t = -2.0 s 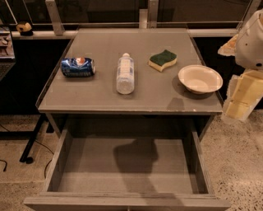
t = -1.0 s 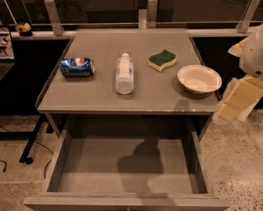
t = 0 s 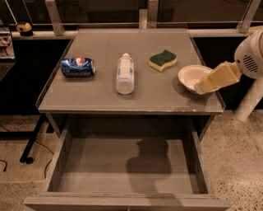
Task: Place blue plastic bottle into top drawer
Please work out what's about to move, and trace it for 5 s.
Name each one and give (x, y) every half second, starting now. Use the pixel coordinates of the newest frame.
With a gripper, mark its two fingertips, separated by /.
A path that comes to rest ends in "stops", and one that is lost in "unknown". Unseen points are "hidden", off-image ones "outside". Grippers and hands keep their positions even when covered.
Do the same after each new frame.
robot gripper: (198, 89)/(249, 54) (193, 81)/(248, 57) (188, 73)/(247, 60) (178, 57)/(236, 61) (173, 49)/(229, 64) (165, 50)/(222, 65) (143, 56)/(199, 68) (130, 62)/(184, 68) (127, 65)/(179, 67) (126, 65)/(177, 66) (121, 61)/(173, 66)

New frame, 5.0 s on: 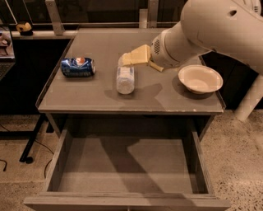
robot gripper: (121, 61)/(173, 66) (111, 59)/(164, 64) (109, 61)/(160, 68) (113, 67)/(162, 72) (112, 69)/(160, 75) (109, 70)/(157, 76) (106, 72)/(155, 77) (107, 74)/(153, 78) (108, 76)/(150, 79) (115, 77)/(142, 79) (116, 77)/(140, 78)

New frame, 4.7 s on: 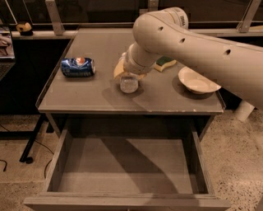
clear plastic bottle with blue label: (127, 74) (127, 74) (131, 73) (137, 72) (144, 73) (149, 77) (149, 82) (149, 85) (148, 92) (149, 100) (153, 110)
robot gripper: (116, 77)/(140, 78) (116, 77)/(139, 78) (121, 77)/(143, 77) (127, 77)/(149, 76) (135, 79)/(155, 75) (142, 84)/(159, 76) (143, 89)/(160, 80) (143, 94)/(160, 85) (141, 102)/(159, 92) (141, 112)/(160, 101) (143, 123)/(163, 114)

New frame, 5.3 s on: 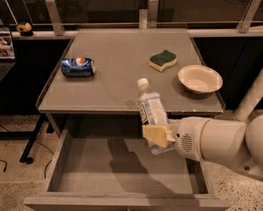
clear plastic bottle with blue label: (155, 118) (158, 125) (160, 130) (162, 134) (164, 138) (168, 151) (172, 161) (173, 161) (167, 154) (160, 150) (155, 150)
robot gripper: (144, 131)/(165, 123) (147, 138)/(169, 131) (149, 143)/(171, 137) (149, 147)/(173, 142) (150, 151)/(175, 147) (154, 162)/(179, 160) (158, 170)/(183, 171) (160, 169)/(183, 170) (155, 162)/(177, 162) (149, 157)/(170, 157) (145, 157)/(165, 156)

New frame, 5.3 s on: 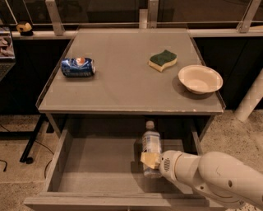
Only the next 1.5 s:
clear plastic bottle with blue label: (152, 150) (151, 153) (151, 156) (151, 158)
robot gripper: (142, 157)/(161, 155) (141, 160)/(161, 158) (141, 163)/(160, 161) (141, 164)/(160, 162)

